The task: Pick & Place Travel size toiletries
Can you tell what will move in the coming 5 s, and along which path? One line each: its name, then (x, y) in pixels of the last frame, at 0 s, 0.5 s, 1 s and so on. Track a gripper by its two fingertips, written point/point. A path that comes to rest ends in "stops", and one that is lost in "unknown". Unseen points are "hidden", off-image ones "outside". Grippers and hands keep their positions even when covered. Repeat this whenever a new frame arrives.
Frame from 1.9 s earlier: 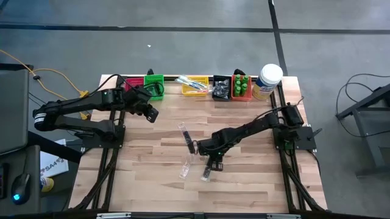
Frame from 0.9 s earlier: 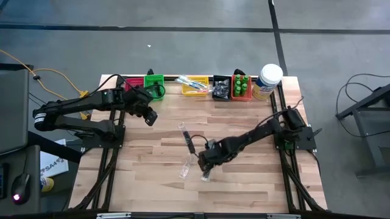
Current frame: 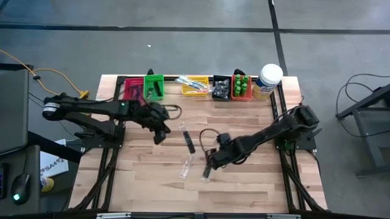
robot's left gripper: (170, 131)/(170, 131) (191, 158)/(191, 158) (204, 178)/(204, 178) (206, 177)/(206, 178) (206, 177)/(206, 177) (205, 176)/(205, 176) (203, 175)/(203, 175) stops
robot's right gripper: (213, 155)/(222, 153) (223, 140)/(232, 138) (224, 147)/(232, 145) (227, 151)/(234, 148) (220, 157)/(227, 155) (212, 158)/(219, 156) (207, 158)/(214, 157) (204, 163)/(210, 160) (205, 164)/(208, 162) (203, 169)/(206, 166) (204, 167)/(204, 166)

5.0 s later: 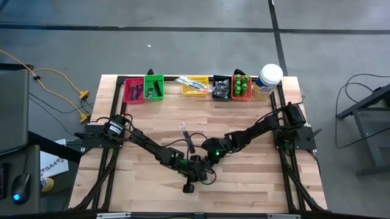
black comb in clear wrapper: hidden hidden hidden (202, 144) (206, 134) (208, 124) (205, 123) (202, 123) (202, 123) (202, 123) hidden
robot's left gripper: (201, 176)/(201, 176) (200, 177)/(200, 178) (190, 168)/(190, 172) (181, 146)/(181, 151) (193, 134)/(194, 139) (204, 115)/(204, 123) (204, 114)/(204, 121) (204, 114)/(204, 121) (204, 117)/(204, 118) (204, 118)/(204, 118) (190, 102)/(190, 102)
robot's right gripper: (204, 167)/(204, 166) (204, 167)/(204, 167) (204, 167)/(204, 167) (203, 157)/(203, 157) (206, 132)/(206, 132) (210, 124)/(210, 124) (207, 121)/(207, 121) (203, 123)/(203, 123) (203, 124)/(203, 124) (203, 126)/(203, 122) (214, 121)/(216, 112)

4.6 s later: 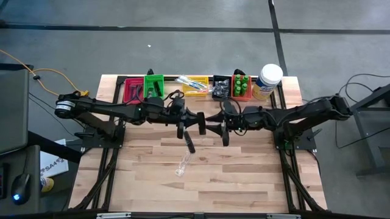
black comb in clear wrapper: (202, 123) hidden (158, 88) (156, 88) stops
robot's left gripper: (204, 118)/(204, 118) (183, 95)/(183, 95) (155, 75)/(155, 75) (155, 77)/(155, 77) (151, 82)/(153, 83) (153, 86)/(156, 87) (156, 93)/(159, 95) (161, 110)/(163, 113) (166, 118)/(168, 122) (171, 128)/(173, 131) (175, 129)/(176, 132)
robot's right gripper: (203, 126)/(204, 121) (216, 119)/(218, 110) (215, 114)/(219, 106) (216, 108)/(221, 101) (217, 106)/(223, 99) (217, 106)/(223, 99) (218, 107)/(223, 101) (217, 108)/(222, 102) (215, 110)/(220, 105) (204, 124)/(210, 120) (204, 115)/(211, 114)

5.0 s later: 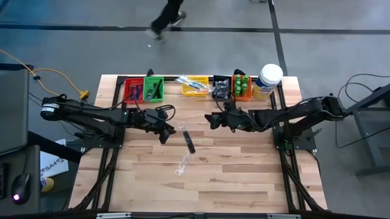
robot's left gripper: (175, 129)/(176, 132) (175, 127)/(177, 129) (177, 126)/(179, 127) (185, 133)/(188, 134) (182, 135)/(185, 137) (182, 134)/(185, 136) (179, 134)/(183, 135) (180, 134)/(183, 136) (182, 134)/(185, 136) (186, 131)/(189, 133) (188, 131)/(191, 133)
robot's right gripper: (204, 115)/(211, 114) (207, 107)/(214, 104) (220, 102)/(226, 98) (220, 105)/(227, 99) (221, 112)/(226, 107) (215, 131)/(221, 126) (200, 143)/(207, 141) (197, 150)/(204, 149) stops

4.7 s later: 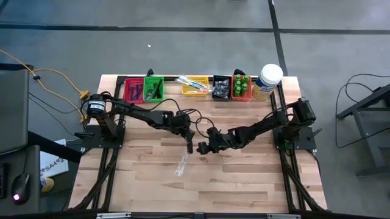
robot's left gripper: (186, 130)/(189, 132) (187, 131)/(190, 133) (187, 130)/(190, 132) (186, 132)/(189, 134) (186, 132)/(189, 135) (180, 131)/(183, 134) (180, 132)/(182, 135) (184, 139)/(187, 142) (185, 138)/(191, 143) (186, 135)/(193, 141) (186, 139)/(194, 144)
robot's right gripper: (196, 151)/(203, 150) (196, 151)/(203, 150) (196, 150)/(203, 150) (188, 153)/(195, 152) (185, 153)/(192, 152) (186, 152)/(193, 150) (189, 149)/(196, 147) (197, 141)/(204, 138) (200, 138)/(207, 134) (208, 131)/(214, 125) (217, 122)/(223, 116)

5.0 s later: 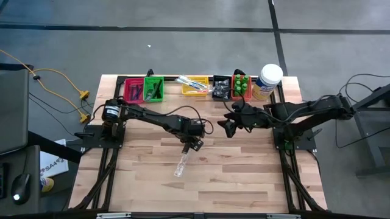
black comb in clear wrapper: (190, 139) (190, 139) (190, 139) (187, 139) (184, 138) (181, 135) (180, 132) (180, 132) (180, 133) stops
robot's left gripper: (186, 139)/(194, 144) (184, 140)/(192, 145) (180, 143)/(187, 148) (179, 149)/(182, 152) (180, 149)/(182, 150) (181, 149)/(181, 150) (178, 137)/(182, 141) (174, 134)/(179, 139) (173, 135)/(175, 142) (173, 138)/(174, 141) (173, 139)/(173, 141)

